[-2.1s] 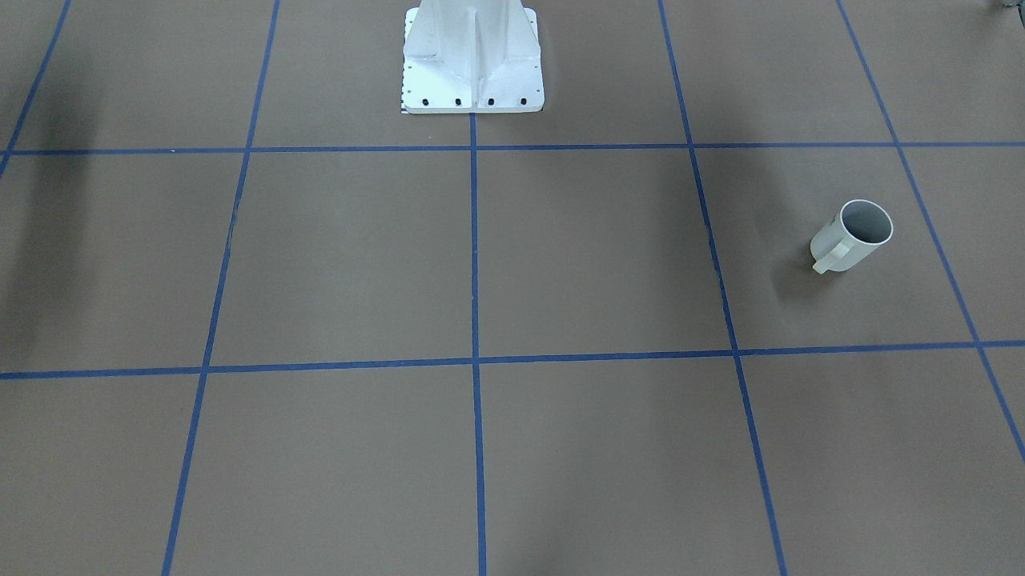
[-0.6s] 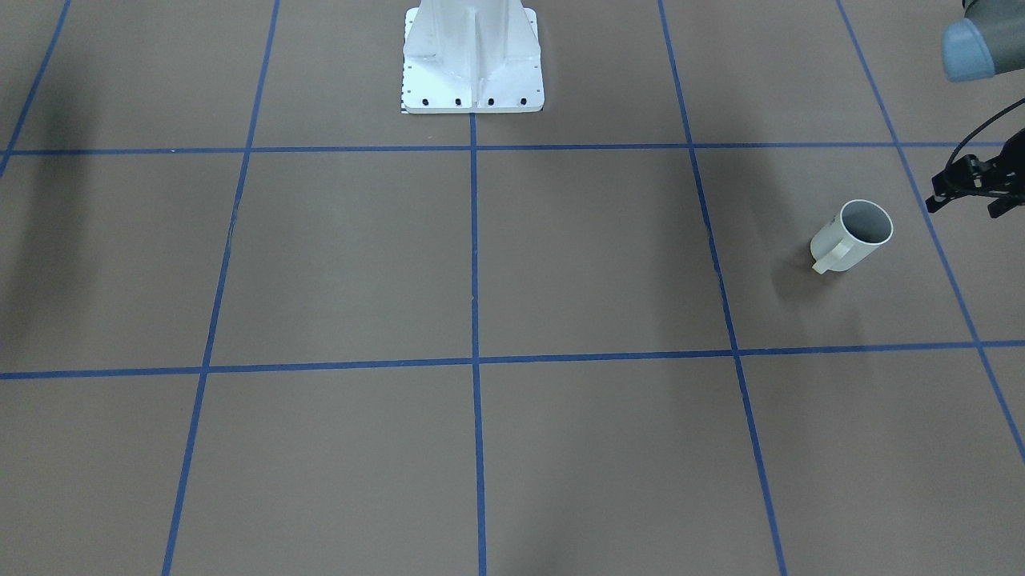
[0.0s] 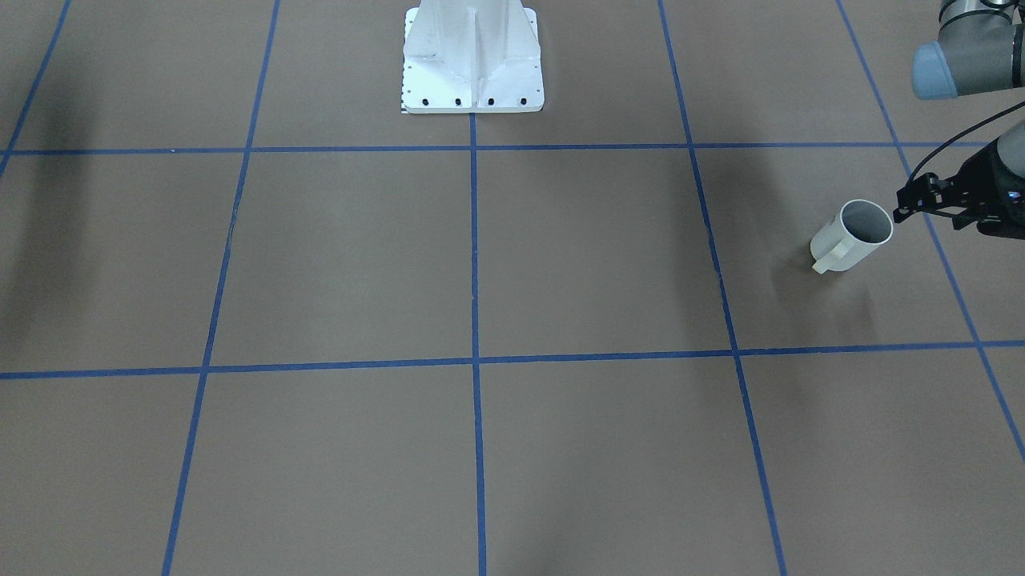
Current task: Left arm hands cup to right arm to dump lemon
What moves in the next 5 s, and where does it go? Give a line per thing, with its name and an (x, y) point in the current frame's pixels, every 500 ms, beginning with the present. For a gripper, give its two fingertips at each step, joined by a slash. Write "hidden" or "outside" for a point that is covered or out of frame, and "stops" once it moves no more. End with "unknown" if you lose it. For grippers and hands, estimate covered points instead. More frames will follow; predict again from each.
white mug: (850, 237) (850, 237) (849, 237) (824, 238) (768, 240) (639, 242) (485, 246) (420, 257) (385, 272) (364, 276) (357, 266)
yellow-green lemon: hidden hidden hidden hidden hidden hidden (445, 245) (421, 257) (387, 274) (367, 279) (361, 269)
robot's left gripper: (947, 228)/(892, 220) (931, 229)/(878, 221) (900, 232)/(862, 225) (864, 232)/(860, 232) (799, 233)/(797, 233) (621, 211)/(619, 212) (506, 216)/(503, 217) (422, 245)/(419, 247) (393, 254)/(391, 257) (380, 246)/(378, 248) (374, 239)/(372, 242)
robot's right gripper: outside outside outside outside outside (122, 217)/(65, 245) (192, 216)/(132, 253) (247, 221)/(182, 257) (323, 207)/(260, 235) (372, 197)/(310, 221) (379, 199)/(315, 221)

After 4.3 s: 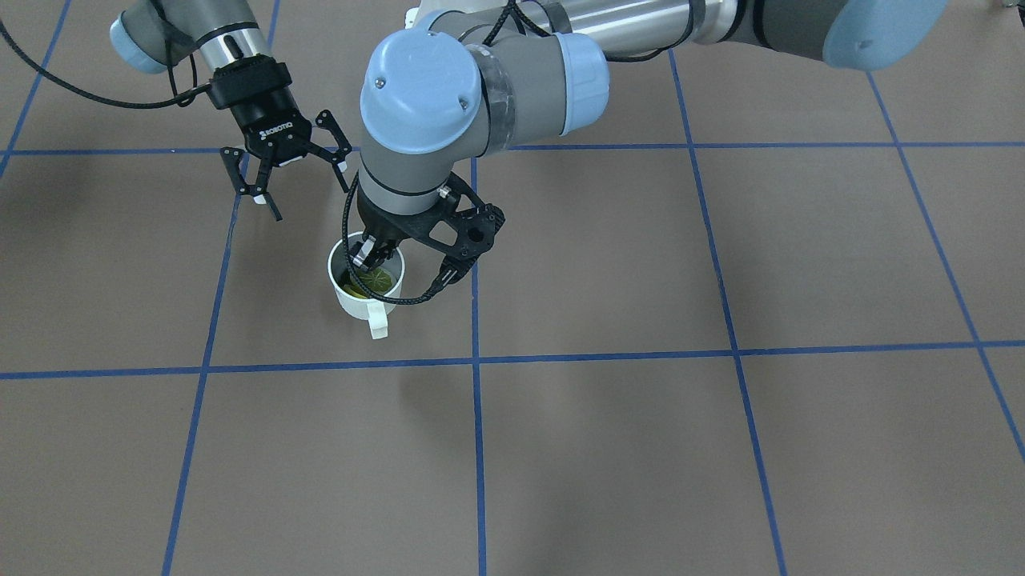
white mug: (367, 280) (360, 271) (353, 261) (345, 247) (336, 228) (330, 214) (327, 206) (328, 204) (329, 203) (309, 205) (194, 217)
yellow-green lemon: (370, 283) (364, 274) (357, 264) (350, 250) (341, 230) (335, 216) (331, 210) (331, 208) (331, 206) (331, 205) hidden
robot's left gripper: (386, 250)/(384, 253) (374, 241)/(372, 244) (375, 235)/(373, 238) (366, 218)/(364, 221) (357, 198)/(355, 200) (351, 188)/(349, 190) (347, 180)/(345, 183) (346, 177)/(344, 179) (345, 174)/(342, 177) (353, 137)/(313, 176) (390, 138)/(341, 187)
robot's right gripper: (353, 198)/(290, 224) (380, 198)/(317, 221) (375, 201)/(309, 222) (367, 208)/(300, 227) (364, 213)/(296, 230) (365, 212)/(297, 230) (365, 212)/(297, 229) (365, 212)/(298, 229) (364, 214)/(303, 230) (366, 213)/(306, 229) (336, 216)/(277, 233)

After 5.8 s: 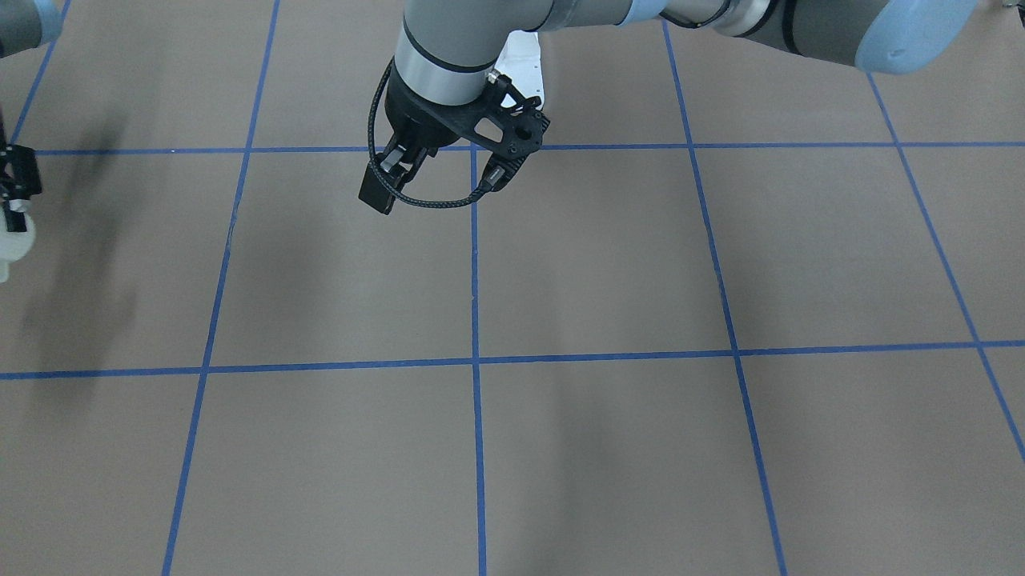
robot's right gripper: (5, 243)/outside outside outside outside outside outside outside outside outside outside outside

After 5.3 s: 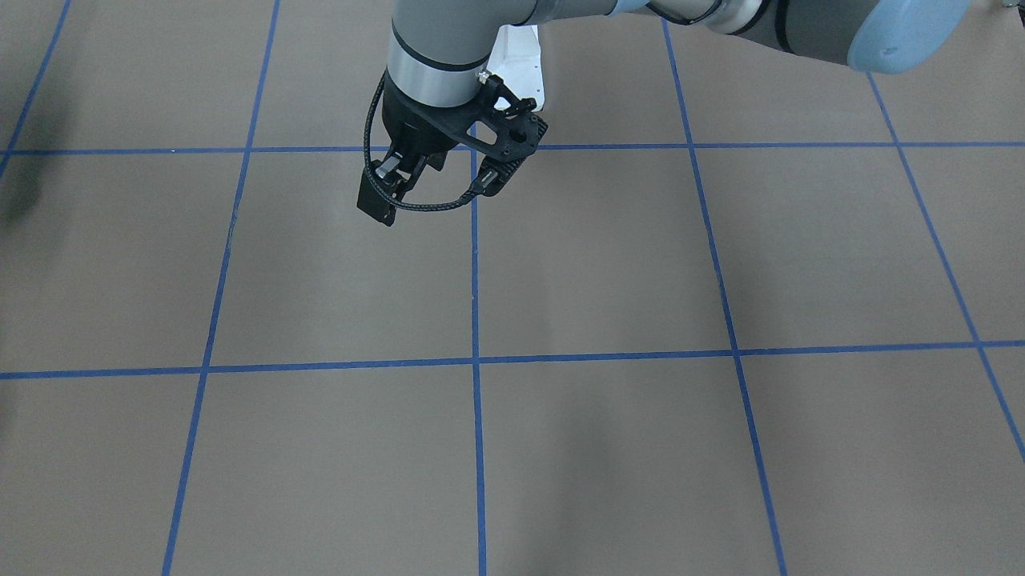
white mug: hidden (30, 318) (94, 305) (203, 282) (312, 259) (349, 247) (359, 240) (362, 238) (362, 236) (355, 227) (349, 218)
robot's left gripper: (433, 172)/(385, 220) (434, 179)/(381, 224) (425, 190)/(371, 231) (418, 199)/(355, 235) (426, 199)/(364, 237) (412, 188)/(357, 221) (404, 184)/(355, 212) (399, 188)/(361, 210) (392, 192)/(368, 206) (382, 197)/(378, 199) (372, 180)/(368, 181)
robot's right gripper: outside outside (227, 325)/(181, 330) (359, 291)/(298, 292) (377, 270)/(313, 268) (391, 258)/(327, 257) stops

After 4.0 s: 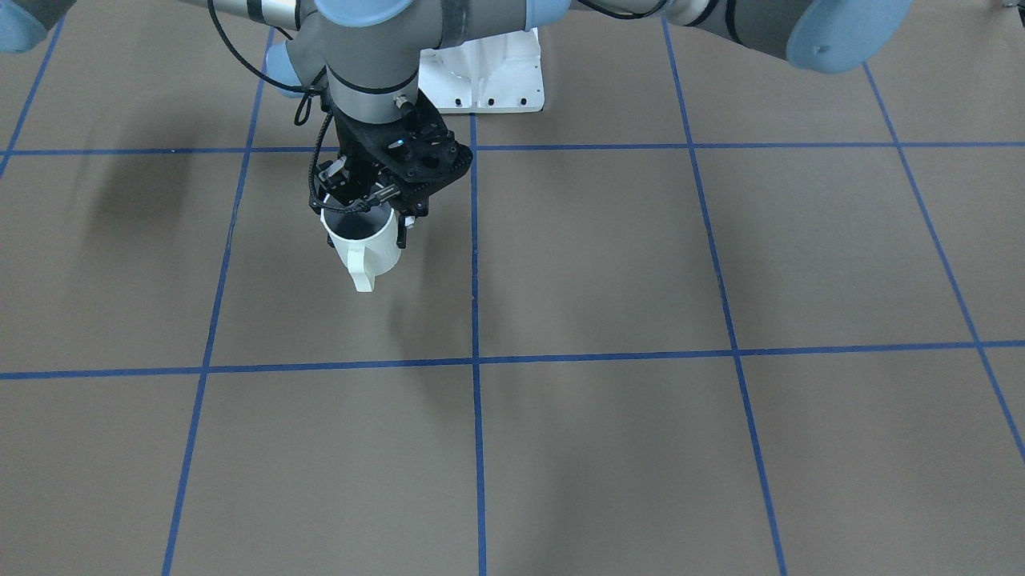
white mug: (362, 237) (356, 228) (349, 219) (363, 206) (468, 212) (599, 228) (690, 238) (780, 248) (843, 255) (848, 257) (852, 258)
robot's left gripper: (392, 192)/(368, 206) (382, 197)/(378, 199) (372, 180)/(369, 182) (371, 165)/(367, 166) (485, 180)/(482, 181) (657, 217)/(654, 217) (787, 229)/(784, 229) (868, 241)/(865, 241) (886, 235)/(883, 235) (885, 232)/(881, 233) (913, 213)/(864, 214)
robot's right gripper: (397, 252)/(333, 252) (395, 252)/(332, 252) (396, 254)/(330, 253) (400, 268)/(334, 267) (344, 281)/(278, 285) (243, 312)/(173, 326) (37, 315)/outside outside outside outside outside

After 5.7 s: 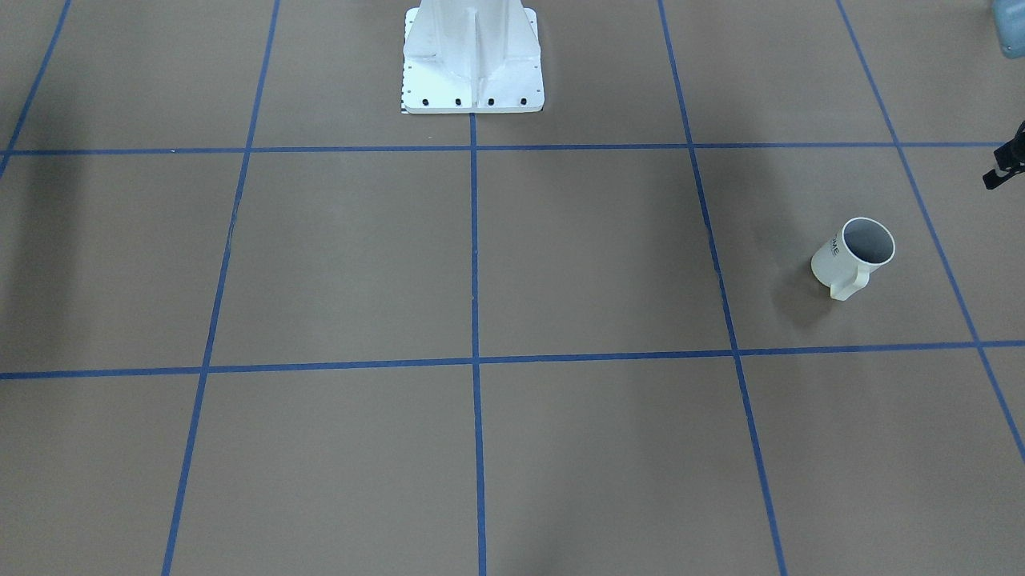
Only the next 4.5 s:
robot's left gripper: outside/(985, 185) outside outside outside stops

